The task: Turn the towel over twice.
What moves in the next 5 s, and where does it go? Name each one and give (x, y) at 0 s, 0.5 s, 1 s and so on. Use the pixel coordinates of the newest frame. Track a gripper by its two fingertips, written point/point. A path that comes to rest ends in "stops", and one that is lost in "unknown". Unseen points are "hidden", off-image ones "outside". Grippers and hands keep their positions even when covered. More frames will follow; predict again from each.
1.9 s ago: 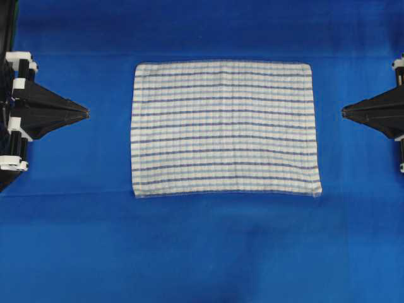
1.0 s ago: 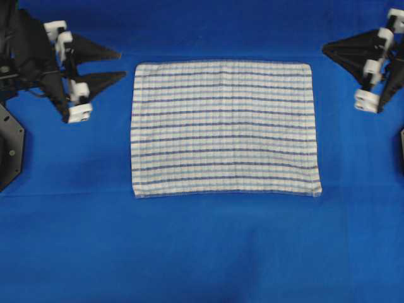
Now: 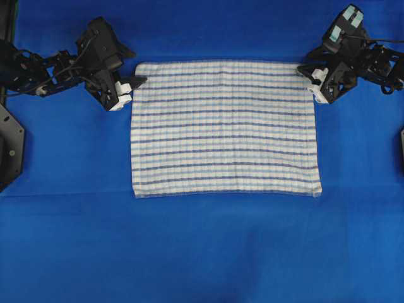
blue-striped white towel: (224, 128) (224, 126) (225, 108) (225, 53) (225, 26) (225, 28) (222, 77) (219, 107) (218, 124) (219, 129) (220, 134)
robot's left gripper: (137, 51)/(149, 78) (140, 61)/(142, 64) (146, 35)/(148, 38) outside outside outside (114, 77)/(115, 82) (116, 153)/(115, 157) (122, 177)/(121, 182) (130, 185)/(129, 189) (133, 181)/(131, 194)
robot's right gripper: (296, 76)/(313, 52) (301, 68)/(308, 59) (305, 43)/(313, 33) outside outside outside (330, 76)/(334, 61) (324, 151)/(325, 137) (311, 189)/(311, 176) (314, 194)/(314, 181) (313, 196)/(314, 178)

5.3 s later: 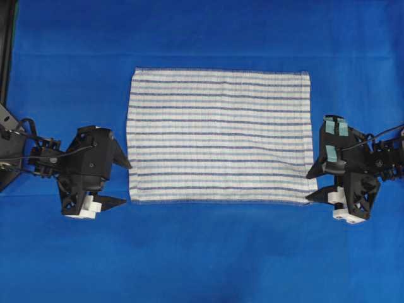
blue-striped white towel: (221, 137) (221, 137) (221, 137) (221, 137) (221, 137) (221, 137) (221, 135) (222, 94) (224, 61) (226, 33) (230, 20)
robot's left gripper: (135, 167)/(127, 209) (133, 112)/(132, 155) (129, 85)/(133, 128) (131, 61)/(141, 98) (131, 55)/(144, 87) (135, 70)/(137, 75) (136, 69)/(137, 72) (137, 23)/(138, 26) outside outside outside
robot's right gripper: (309, 206)/(309, 170) (303, 153)/(306, 114) (307, 108)/(317, 71) (303, 84)/(319, 54) (296, 86)/(312, 60) (300, 80)/(307, 70) (301, 79)/(307, 69) (308, 35)/(316, 25) outside outside outside

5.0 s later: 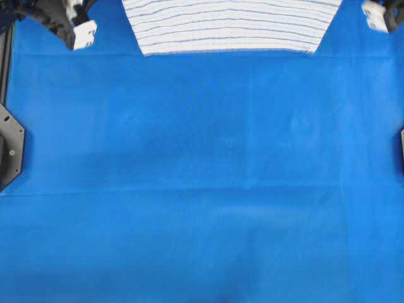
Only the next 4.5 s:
blue-striped white towel: (230, 20) (228, 56) (224, 104) (224, 116) (224, 127) (224, 133) stops
robot's left gripper: outside (120, 63)/(120, 68) (126, 141)/(125, 145) (134, 184)/(133, 188) (135, 190)/(134, 193) (136, 176)/(130, 208) (136, 149)/(132, 182) (110, 101)/(108, 139) (68, 99)/(66, 138) (62, 106)/(60, 142)
robot's right gripper: outside (331, 71)/(336, 57) (324, 138)/(327, 124) (310, 182)/(312, 169) (312, 195)/(314, 182) (308, 208)/(312, 171) (312, 185)/(315, 144) (353, 126)/(362, 80) (377, 118)/(386, 76) (370, 121)/(379, 83)

